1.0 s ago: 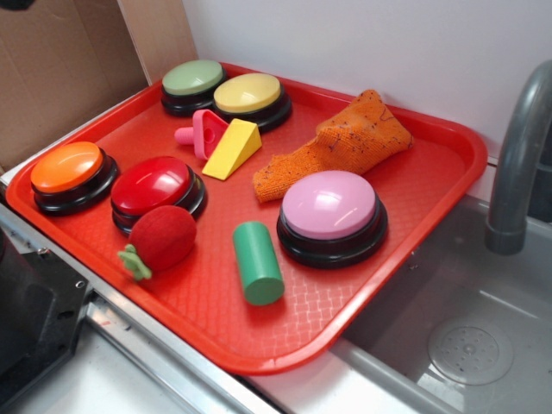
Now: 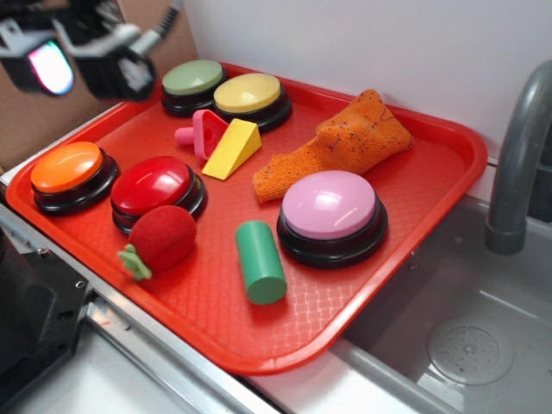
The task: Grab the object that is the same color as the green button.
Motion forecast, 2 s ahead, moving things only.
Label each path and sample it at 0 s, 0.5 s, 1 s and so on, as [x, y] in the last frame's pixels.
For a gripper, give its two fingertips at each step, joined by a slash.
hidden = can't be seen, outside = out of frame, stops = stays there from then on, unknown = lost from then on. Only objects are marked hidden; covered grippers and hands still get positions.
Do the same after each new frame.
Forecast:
green cylinder block: [259, 263] [259, 263] [259, 263] [254, 264] [240, 266]
robot's right gripper: [72, 94]/[134, 96] [162, 206]/[241, 201] [213, 263]/[293, 254] [235, 289]/[310, 278] [234, 283]/[291, 281]

